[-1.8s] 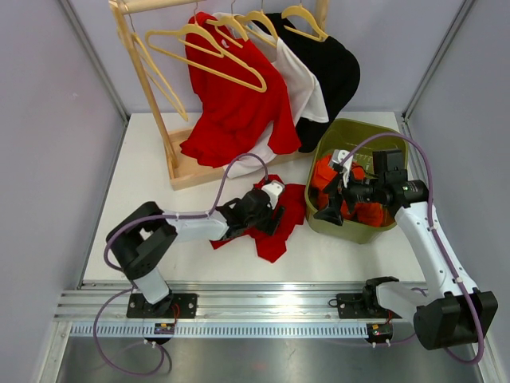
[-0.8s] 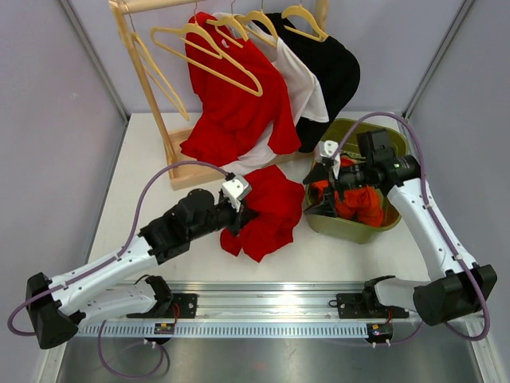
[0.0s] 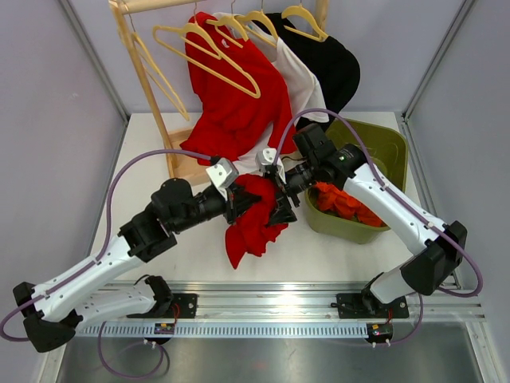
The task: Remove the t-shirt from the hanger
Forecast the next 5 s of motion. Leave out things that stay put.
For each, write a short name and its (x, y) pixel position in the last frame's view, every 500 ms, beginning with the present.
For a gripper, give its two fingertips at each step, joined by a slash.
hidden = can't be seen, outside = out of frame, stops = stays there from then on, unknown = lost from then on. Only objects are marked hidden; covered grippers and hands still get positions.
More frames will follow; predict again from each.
dark red t-shirt: (254, 217) (269, 197) (333, 135) (353, 145) (360, 159) (363, 162) (368, 161) stops
robot's left gripper: (261, 193)/(261, 194) (248, 179)/(260, 195) (200, 182)/(227, 203) (189, 200)/(216, 217) stops
robot's right gripper: (263, 225)/(255, 202) (263, 213)/(261, 208) (337, 141)/(339, 137) (370, 125)/(374, 123) (363, 172)/(367, 172) (364, 171)/(382, 166) (343, 124)/(363, 109) (273, 83)/(290, 65) (267, 79)/(278, 72) (266, 80)/(266, 80) (266, 69)/(266, 69)

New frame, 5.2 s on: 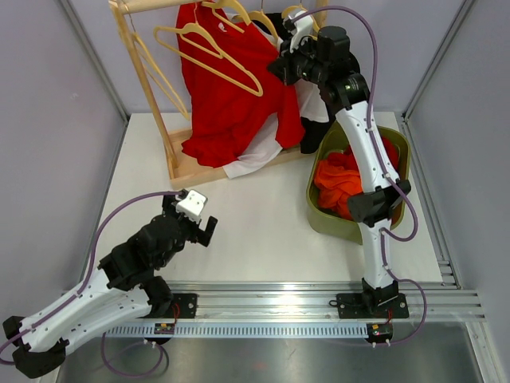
bright red t-shirt with white label: (235, 90) (250, 105) (261, 132) (258, 171) (246, 201) (238, 227) (233, 232) (232, 212) (228, 209) (228, 212) (227, 213)
yellow hanger: (229, 30) (250, 53) (265, 99) (265, 168) (253, 214) (244, 237) (237, 235) (214, 207) (215, 194) stops
robot's left gripper: (187, 203)/(214, 219) (186, 203)/(214, 219) (184, 202)/(212, 218) (187, 201)/(214, 218) (209, 207)/(229, 231) (223, 222)/(231, 245) (232, 243)/(232, 244) (200, 218)/(200, 218) (209, 204)/(210, 204) stops
robot's right gripper: (268, 67)/(268, 67) (279, 79)/(279, 79) (320, 125)/(320, 125) (323, 194)/(323, 194) (316, 225)/(316, 225) (301, 230)/(301, 230) (298, 228)/(298, 228) (282, 191)/(283, 164) (246, 185)/(254, 163) (226, 177)/(241, 162) (227, 174)/(227, 173)

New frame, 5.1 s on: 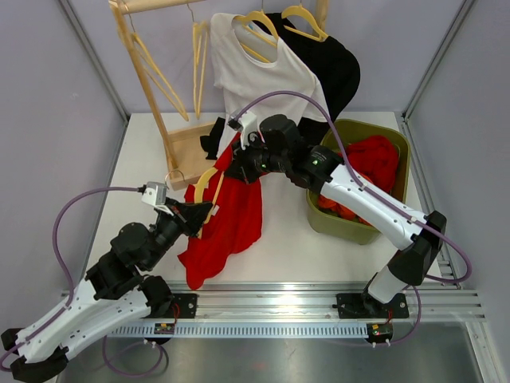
bright red t-shirt with white label: (226, 214) (231, 211) (236, 208) (240, 206) (231, 226) (244, 223) (246, 222) (249, 216) (250, 210) stops
yellow hanger: (214, 192) (217, 192) (221, 191) (225, 189) (239, 203) (249, 211) (248, 211) (246, 195) (245, 182) stops
robot's left gripper: (210, 202)/(211, 202) (213, 203)/(214, 203) (218, 197)/(218, 197) (221, 199)/(222, 199) (234, 208)/(235, 208) (242, 218)/(243, 218) (239, 215)/(240, 216) (189, 188)/(214, 194) (210, 200)/(229, 191) (207, 190)/(220, 180) (209, 191)/(221, 181)
robot's right gripper: (226, 173)/(226, 173) (223, 181)/(223, 181) (229, 161)/(229, 161) (230, 186)/(230, 183) (264, 218)/(250, 189) (254, 211)/(248, 200) (247, 207)/(247, 207) (252, 183)/(252, 183) (249, 176)/(249, 176) stops

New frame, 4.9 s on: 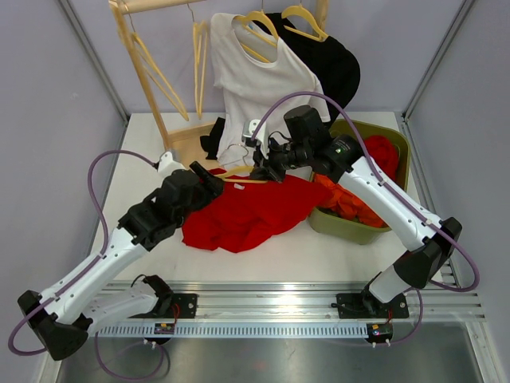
yellow hanger: (245, 179) (246, 178) (244, 178) (244, 175) (246, 167) (246, 182) (246, 198) (244, 206) (243, 208) (235, 211) (220, 207)
robot's left gripper: (207, 191)/(221, 180) (211, 185)/(212, 184) (179, 185)/(179, 185) (177, 185)/(177, 185) (167, 192)/(192, 191) (184, 192)/(206, 209) (225, 205)/(233, 222) (228, 206)/(233, 217) (229, 211)/(229, 211) (224, 215)/(224, 216) (210, 210)/(210, 210)
robot's right gripper: (250, 175)/(250, 175) (250, 176)/(250, 176) (259, 180)/(259, 180) (274, 181)/(274, 181) (268, 162)/(268, 162) (261, 185)/(261, 185) (254, 193)/(254, 193) (250, 194)/(250, 194) (249, 197)/(249, 197) (243, 198)/(239, 186) (247, 186)/(249, 165)

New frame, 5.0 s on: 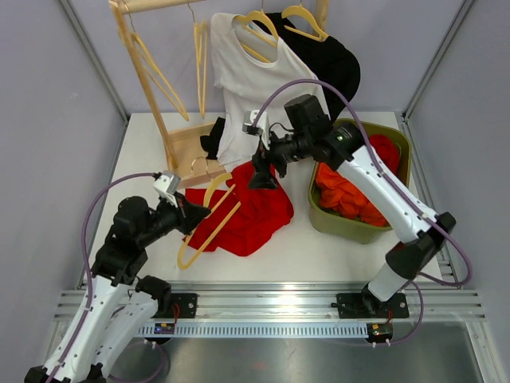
bright red t-shirt with white label: (243, 211) (243, 208) (243, 206) (251, 200) (260, 192) (257, 198) (253, 202) stops
yellow hanger: (218, 207) (222, 201) (223, 199) (221, 202) (220, 206) (214, 204) (220, 206) (231, 215) (237, 220) (248, 202) (256, 141)
robot's left gripper: (210, 209)/(210, 209) (218, 202)/(218, 202) (216, 200)/(216, 200) (210, 207)/(210, 207) (204, 215)/(204, 216) (198, 213)/(198, 213) (200, 214)/(200, 214) (215, 223)/(215, 223) (216, 225)/(217, 225) (200, 205)/(217, 232) (176, 202)/(202, 221)
robot's right gripper: (248, 186)/(252, 165) (242, 179)/(255, 166) (247, 170)/(247, 170) (270, 143)/(270, 143) (299, 126)/(299, 126) (279, 162)/(279, 162) (284, 185)/(285, 170) (289, 200)/(281, 179) (273, 210)/(272, 207) (276, 205)/(276, 205) (284, 142)/(284, 142)

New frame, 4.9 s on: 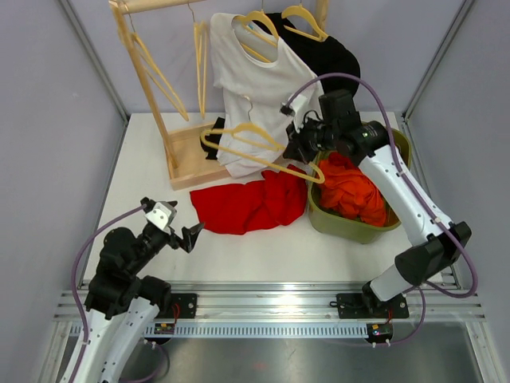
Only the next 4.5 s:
yellow hanger: (257, 151) (249, 75) (245, 57) (242, 48) (239, 40) stops
robot's right gripper: (285, 154)/(285, 154) (271, 90)/(271, 90) (265, 75)/(265, 75) (260, 64)/(260, 64) (257, 57)/(257, 57) (259, 55)/(259, 55) (258, 57)/(258, 57) (255, 60)/(255, 60) (256, 62)/(258, 61) (257, 72)/(260, 71)

